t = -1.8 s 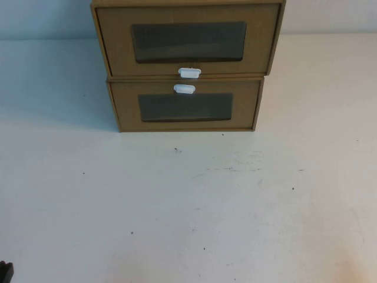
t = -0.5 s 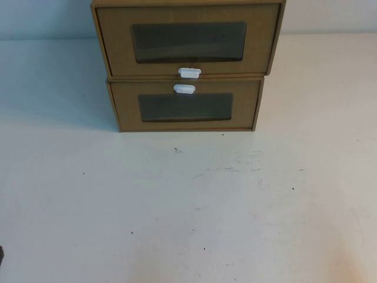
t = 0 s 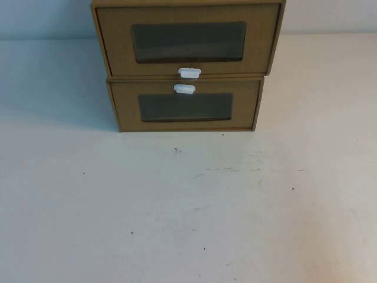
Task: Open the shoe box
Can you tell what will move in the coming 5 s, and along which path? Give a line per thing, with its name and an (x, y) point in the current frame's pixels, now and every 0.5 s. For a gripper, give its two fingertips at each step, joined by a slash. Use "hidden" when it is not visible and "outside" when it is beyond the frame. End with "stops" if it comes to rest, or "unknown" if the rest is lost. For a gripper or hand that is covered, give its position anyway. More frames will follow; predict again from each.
brown cardboard shoe box drawer: (188, 40) (188, 40) (188, 40) (188, 40) (190, 46) (192, 50) (193, 47) (195, 44) (196, 48) stops
right gripper: outside outside outside outside outside (254, 95)/(251, 127) (189, 76)/(188, 110) (181, 82)/(181, 105) (196, 82)/(195, 101) (199, 80)/(198, 97) (197, 79)/(196, 93)

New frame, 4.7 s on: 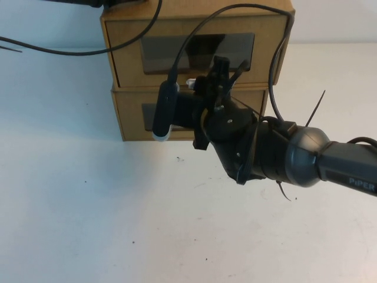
brown cardboard shoe box drawer: (197, 51) (196, 51) (194, 50) (192, 52) (193, 58) (188, 83) stops
right gripper: (199, 80)/(197, 96) (196, 78)/(194, 91) (192, 76)/(191, 86) (188, 77)/(188, 85) (190, 98)/(189, 106) (186, 150)/(186, 158) (189, 153)/(188, 161) (183, 134)/(180, 148) (172, 100)/(166, 123) outside outside

